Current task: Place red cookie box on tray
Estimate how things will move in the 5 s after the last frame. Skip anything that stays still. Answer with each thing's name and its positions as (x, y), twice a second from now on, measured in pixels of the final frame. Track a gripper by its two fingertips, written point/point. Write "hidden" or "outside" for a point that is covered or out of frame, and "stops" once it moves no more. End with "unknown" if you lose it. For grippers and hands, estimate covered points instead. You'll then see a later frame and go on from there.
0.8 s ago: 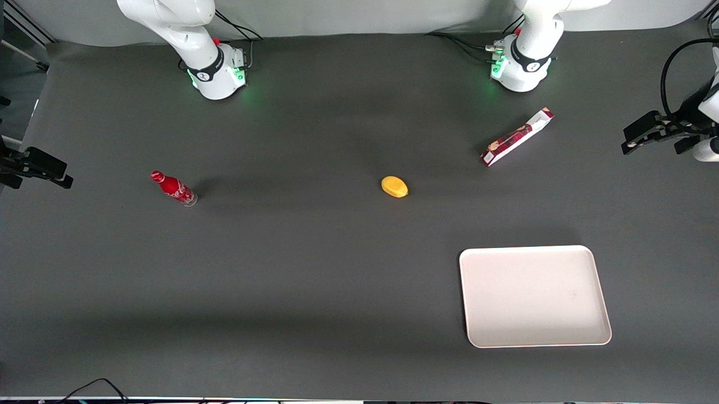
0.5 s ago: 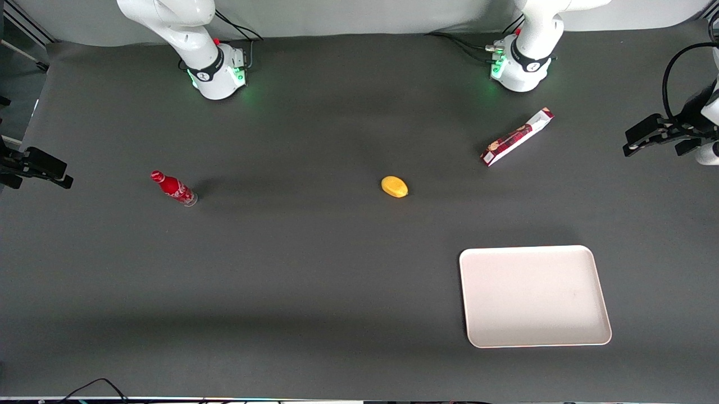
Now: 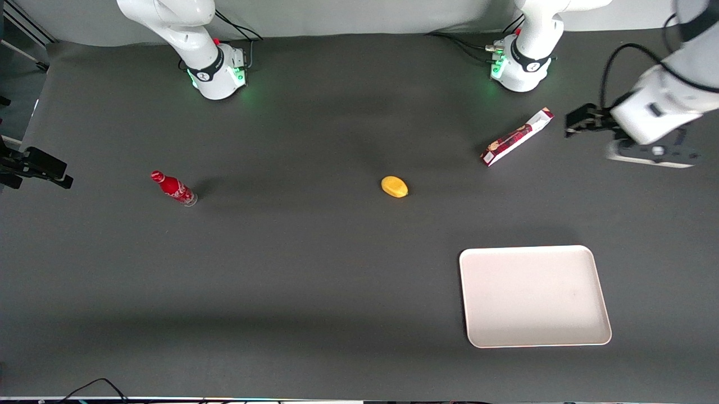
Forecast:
red cookie box: (517, 137) (517, 137) (517, 137) (517, 137) (517, 137) (517, 137) (517, 137) (518, 138) (519, 139) (530, 144) (559, 156)
gripper: (568, 134)/(613, 139) (507, 127)/(543, 141) (504, 112)/(533, 129) (513, 125)/(536, 145) (507, 135)/(529, 154) (505, 134)/(526, 153) (506, 132)/(527, 151) (507, 135)/(522, 148) (512, 140)/(515, 142) (519, 144)/(521, 146) (550, 160)/(553, 162)

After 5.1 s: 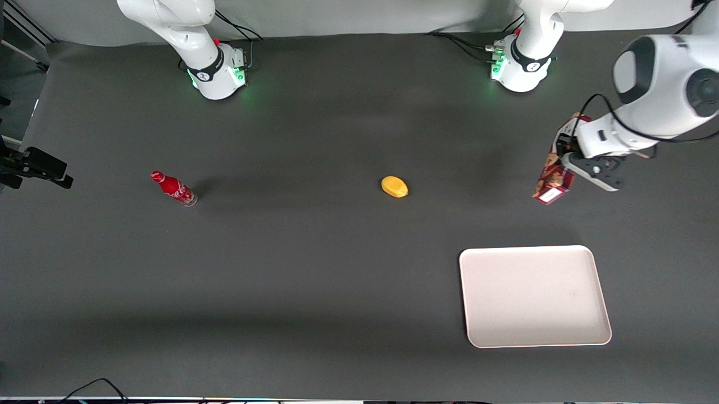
red cookie box: (564, 158) (627, 193) (655, 257) (625, 272) (595, 287) stops
gripper: (557, 162)/(559, 164) (621, 199)/(624, 201) (650, 267)/(654, 267) (622, 295)/(625, 295) (593, 290)/(596, 290) (588, 295)/(596, 295) (590, 298)/(623, 296) (616, 277)/(653, 275) (638, 226)/(681, 225) (619, 171)/(666, 173) (610, 146)/(658, 148)

